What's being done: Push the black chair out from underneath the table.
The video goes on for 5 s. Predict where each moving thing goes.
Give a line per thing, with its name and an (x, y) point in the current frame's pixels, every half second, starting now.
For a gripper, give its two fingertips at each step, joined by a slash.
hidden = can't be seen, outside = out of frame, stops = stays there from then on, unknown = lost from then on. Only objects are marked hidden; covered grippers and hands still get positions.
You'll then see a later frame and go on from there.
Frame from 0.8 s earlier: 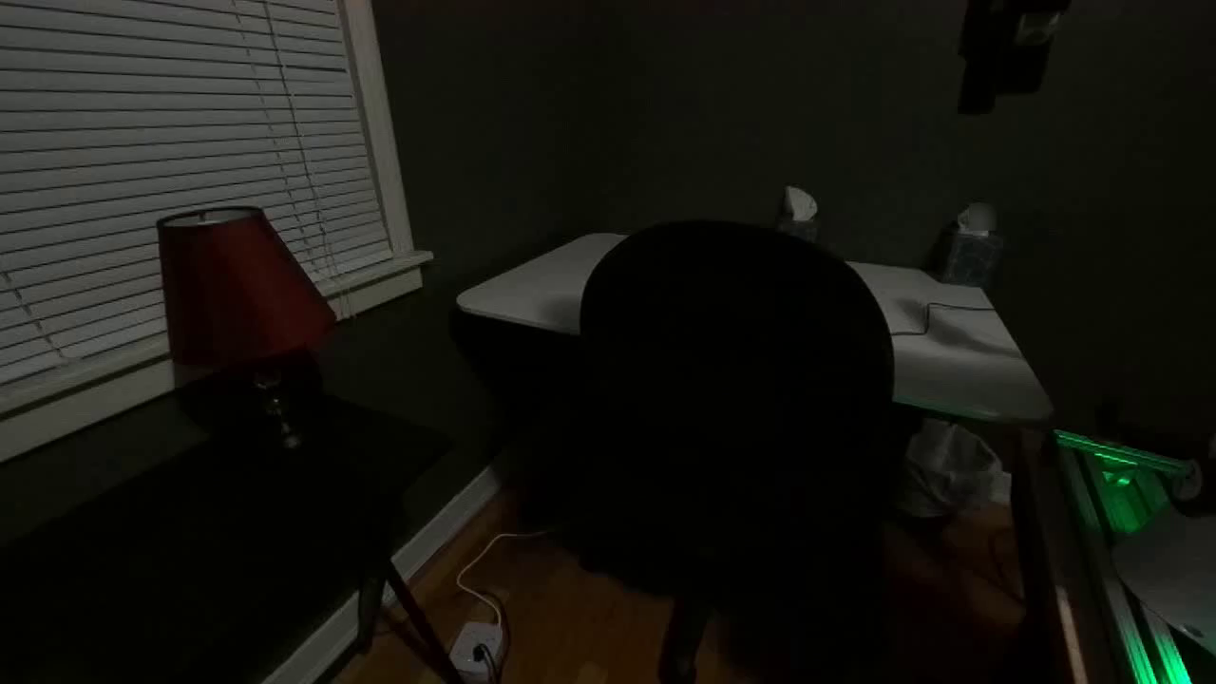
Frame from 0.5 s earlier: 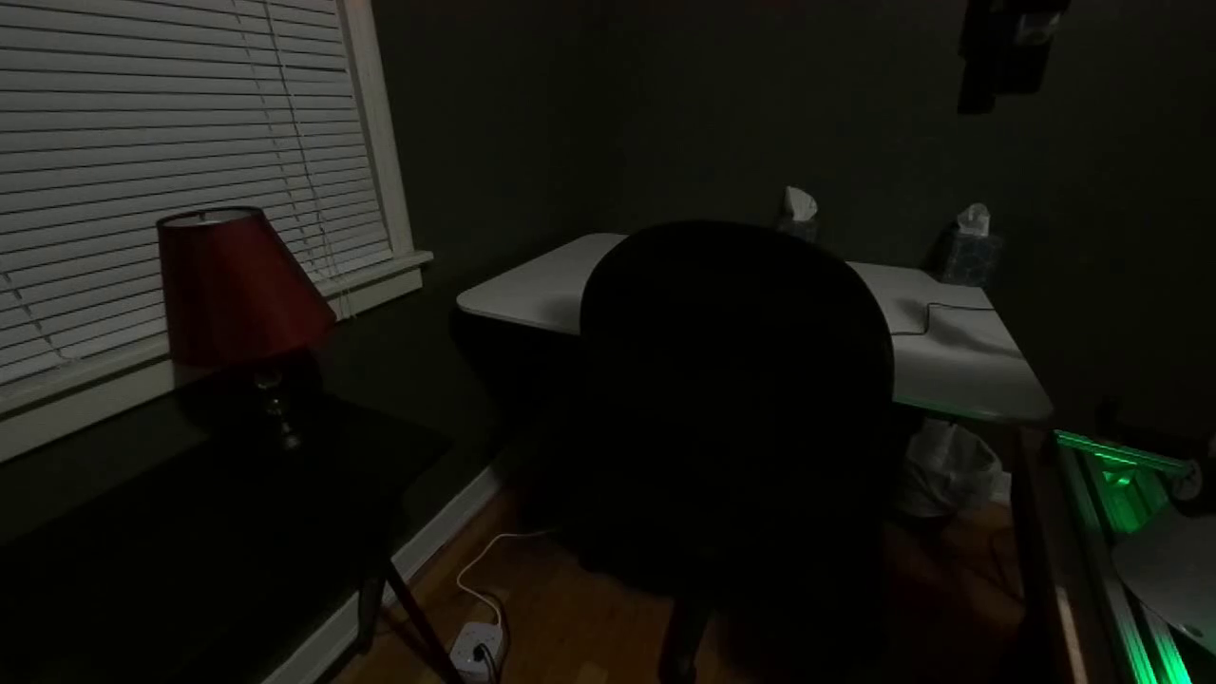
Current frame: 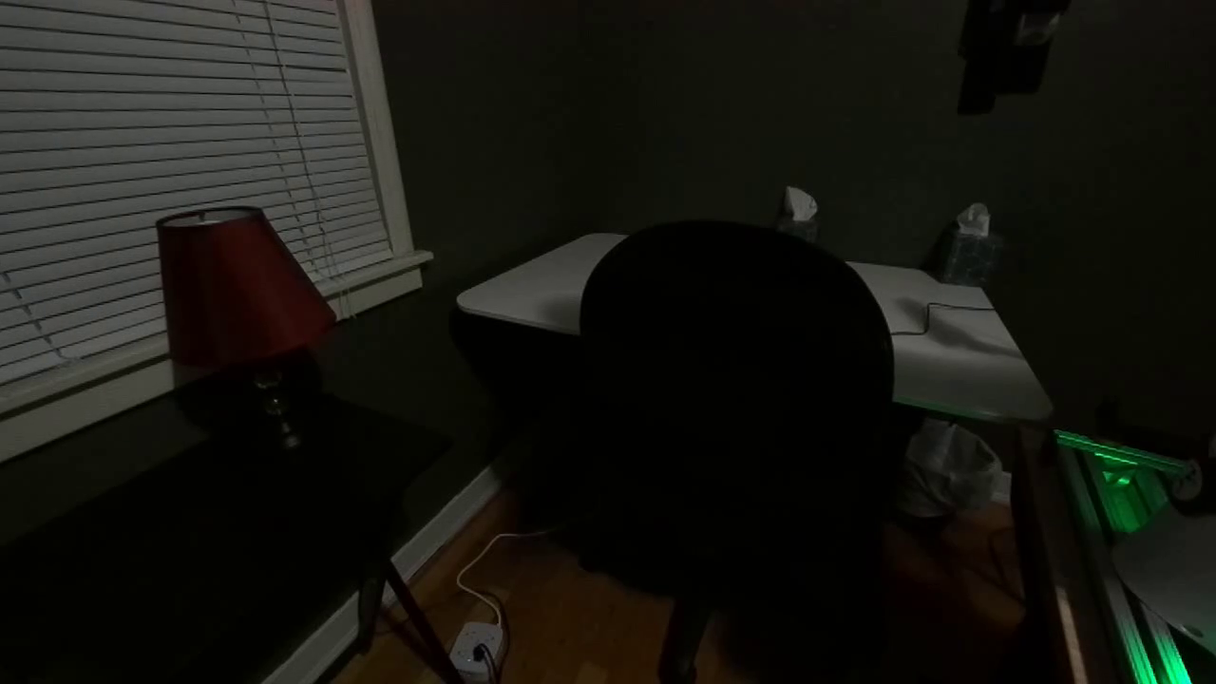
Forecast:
gripper: (969, 116)/(1004, 101) (969, 116)/(1004, 101) (967, 116)/(1002, 101) (879, 121)/(861, 107) (828, 133)/(779, 117) (820, 167)/(759, 150) (805, 205)/(744, 187) (789, 228)/(731, 207) (789, 228)/(730, 207) (787, 248)/(729, 228) (784, 270)/(726, 251)

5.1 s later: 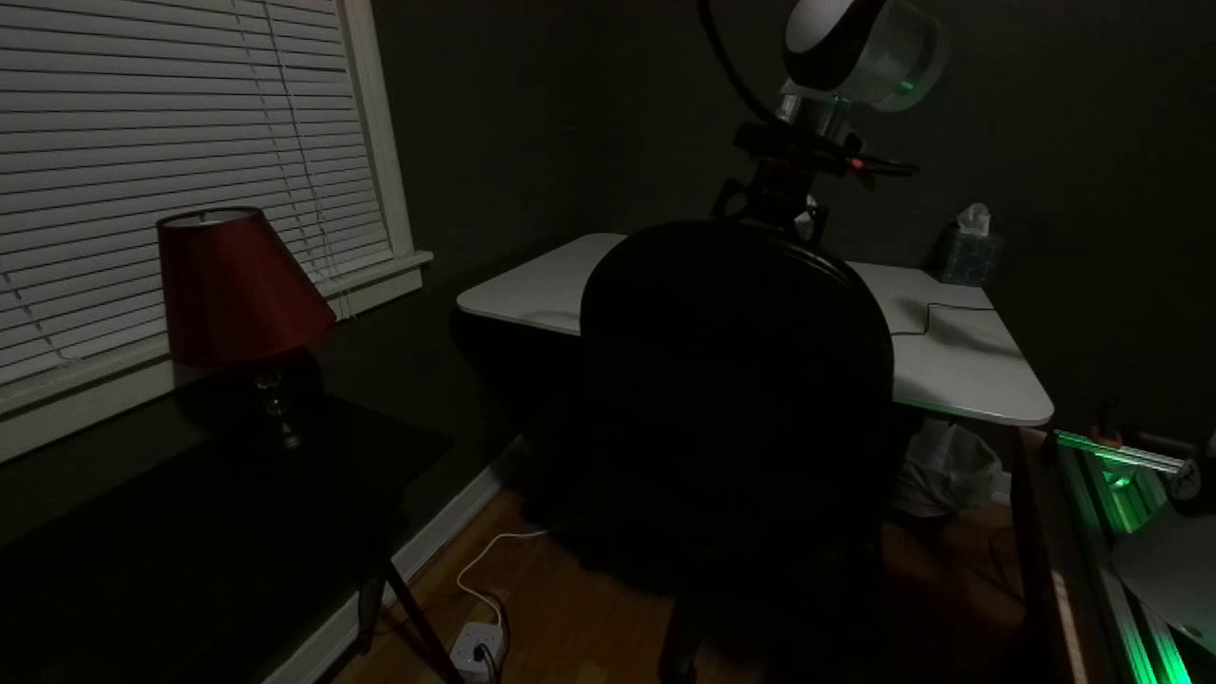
black office chair: (730, 437) (728, 439) (716, 451) (702, 469) (691, 492) (686, 501) (686, 508) (687, 524) (686, 542) stops
gripper: (780, 274)/(724, 255) (777, 284)/(721, 264) (771, 302)/(710, 284) (760, 330)/(689, 314) (769, 341)/(685, 331) (787, 331)/(691, 332) (806, 371)/(705, 383) (826, 412)/(712, 429) (850, 432)/(731, 451) (843, 279)/(749, 300) (840, 167)/(763, 186)

